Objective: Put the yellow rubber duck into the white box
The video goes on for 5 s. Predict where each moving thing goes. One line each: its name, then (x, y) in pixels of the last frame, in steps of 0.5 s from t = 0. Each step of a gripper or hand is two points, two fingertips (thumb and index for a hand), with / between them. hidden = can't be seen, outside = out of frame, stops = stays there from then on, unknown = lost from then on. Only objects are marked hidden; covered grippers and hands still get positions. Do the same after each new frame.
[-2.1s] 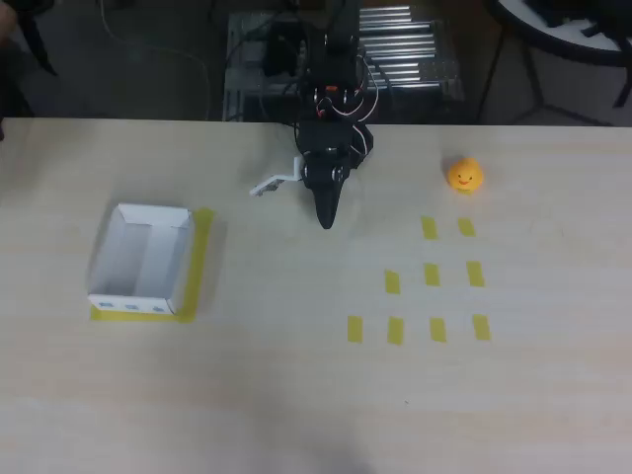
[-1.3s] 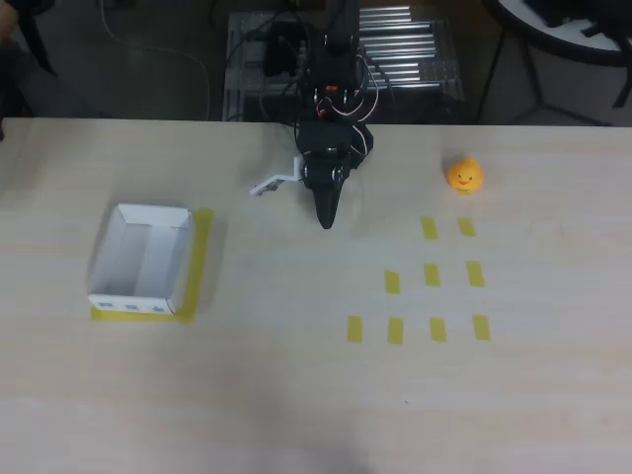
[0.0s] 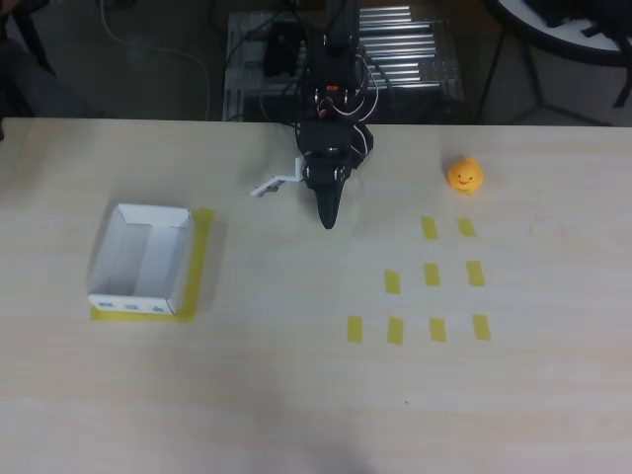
human hand: outside outside outside outside outside outside (41, 105)/(73, 108) (41, 120)/(74, 122) (40, 135)/(75, 137) (37, 143)/(73, 146) (33, 145)/(68, 150)
gripper: (330, 230)/(330, 230) (329, 223)/(329, 223) (341, 183)/(341, 183) (380, 191)/(390, 194) (415, 160)/(470, 167) (442, 152)/(502, 155) (460, 145)/(516, 147) (449, 158)/(502, 161) (441, 168)/(493, 173) (439, 172)/(489, 178) (438, 179)/(478, 184)

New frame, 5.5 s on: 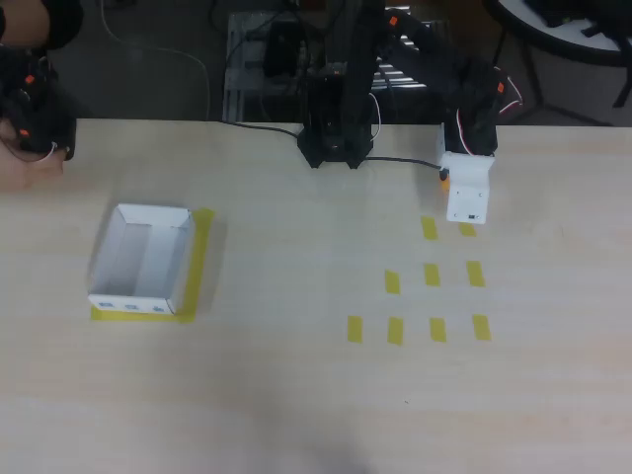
yellow rubber duck: (459, 177) (472, 163) (455, 146) (350, 139) (246, 153) (186, 173) (155, 187) (138, 202) (141, 221) (140, 233) (139, 245)
gripper: (443, 180)/(460, 182) (462, 173)/(476, 176) (468, 159)/(481, 160) (340, 145)/(342, 142) (232, 171)/(226, 169) (175, 182)/(166, 180) (155, 194)/(144, 194) (135, 209)/(124, 210) (142, 228)/(131, 229) (143, 233)/(133, 235) (141, 236)/(117, 240)

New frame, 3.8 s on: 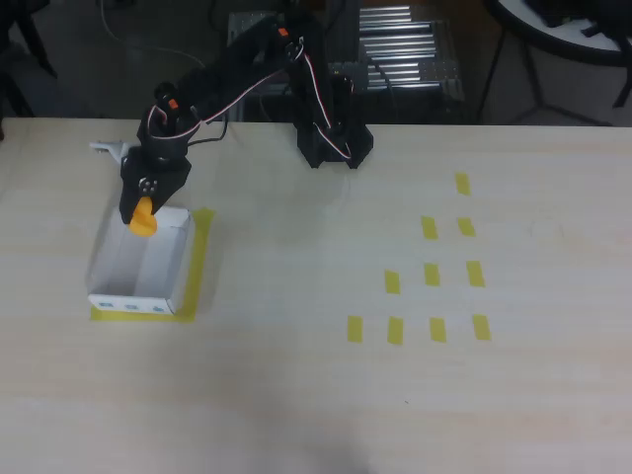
yellow rubber duck: (141, 216) (140, 228) (139, 241) (134, 233) (139, 228) stops
gripper: (141, 223)/(130, 224) (141, 231)/(130, 233) (141, 235)/(122, 237) (140, 238)/(109, 243) (146, 238)/(121, 242) (206, 208)/(205, 208) (282, 210)/(282, 210) (322, 229)/(322, 229) (334, 239)/(334, 239) stops

